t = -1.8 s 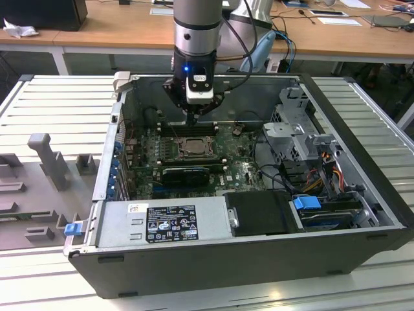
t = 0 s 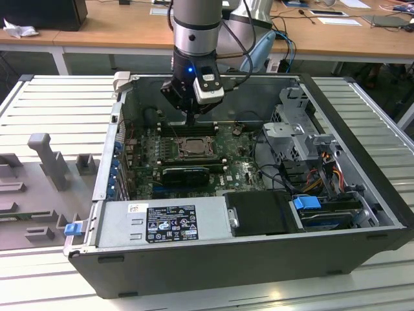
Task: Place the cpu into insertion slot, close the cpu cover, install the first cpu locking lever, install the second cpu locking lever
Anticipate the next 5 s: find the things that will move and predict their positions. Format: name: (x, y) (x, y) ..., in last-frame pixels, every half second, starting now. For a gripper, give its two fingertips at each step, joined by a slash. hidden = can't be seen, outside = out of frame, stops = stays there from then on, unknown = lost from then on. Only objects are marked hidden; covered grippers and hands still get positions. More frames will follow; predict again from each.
gripper: (191, 126)/(190, 125) (190, 126)/(190, 126) (190, 126)/(190, 126) (190, 126)/(190, 126) (190, 126)/(190, 126) (190, 126)/(189, 126) (188, 126)/(188, 126) (182, 126)/(182, 126) (178, 126)/(178, 126) (170, 126)/(170, 126) (163, 127)/(163, 127)

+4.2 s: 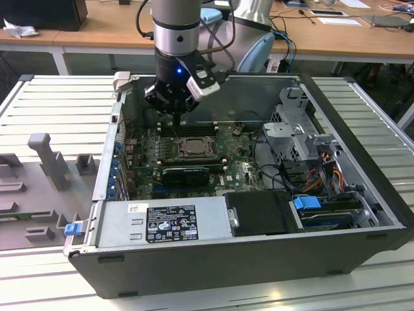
gripper: (175, 127)/(174, 127) (168, 126)/(168, 126) (162, 126)/(162, 126) (162, 123)/(162, 123) (162, 123)/(162, 123) (163, 123)/(163, 123) (165, 123)/(164, 123) (166, 123)/(166, 123) (167, 123)/(166, 123) (169, 123)/(168, 123) (171, 123)/(170, 123)

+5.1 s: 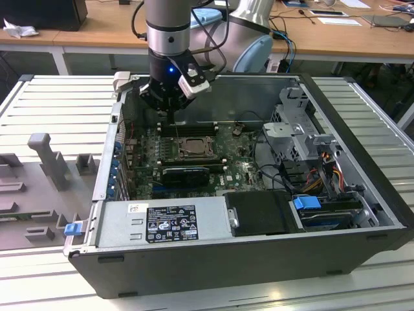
metal CPU locking lever: (177, 129) (179, 129) (188, 130) (191, 131) stops
gripper: (171, 123)/(171, 123) (174, 123)/(173, 123) (179, 123)/(179, 123) (183, 123)/(183, 123) (186, 123)/(186, 123) (188, 123)/(188, 123) (190, 123)/(190, 123) (192, 123)/(192, 123) (194, 123)/(194, 123) stops

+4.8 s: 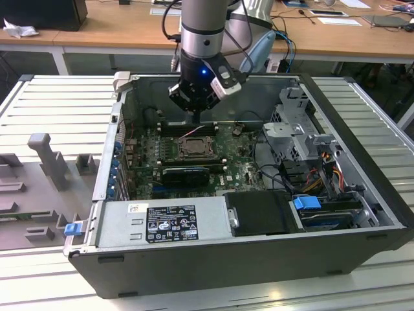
gripper: (196, 123)/(196, 123) (196, 124)/(196, 124) (193, 128)/(193, 128) (193, 129)/(192, 129) (192, 129)/(192, 129) (196, 129)/(196, 129) (198, 131)/(197, 131) (198, 131)/(198, 131) stops

